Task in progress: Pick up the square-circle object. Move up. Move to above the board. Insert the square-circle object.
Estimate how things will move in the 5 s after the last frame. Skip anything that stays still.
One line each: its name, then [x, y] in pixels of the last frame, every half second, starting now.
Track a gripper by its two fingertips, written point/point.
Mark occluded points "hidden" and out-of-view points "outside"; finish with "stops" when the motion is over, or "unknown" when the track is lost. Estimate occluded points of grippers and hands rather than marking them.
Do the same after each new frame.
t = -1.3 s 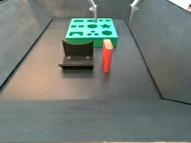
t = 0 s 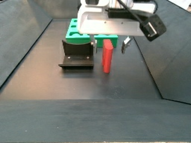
red two-legged square-circle peg: [107, 56] [109, 55] [111, 55] [112, 49] [111, 36] [108, 19] [104, 6] hidden hidden hidden hidden
gripper: [97, 52]/[120, 53] [104, 53]/[114, 53] [105, 53]/[116, 53] [105, 49]/[116, 49] [104, 34]/[116, 35] [101, 13]/[114, 14] outside outside outside outside outside

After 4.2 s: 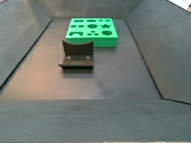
red two-legged square-circle peg: hidden hidden hidden hidden hidden [107, 2] [106, 5] [106, 7] [107, 9] [106, 9] [104, 10]
gripper: outside outside outside outside outside outside outside/[106, 2] [105, 2]/[105, 4] [106, 5]/[107, 8] [106, 7]/[106, 9] [103, 7]/[104, 9]

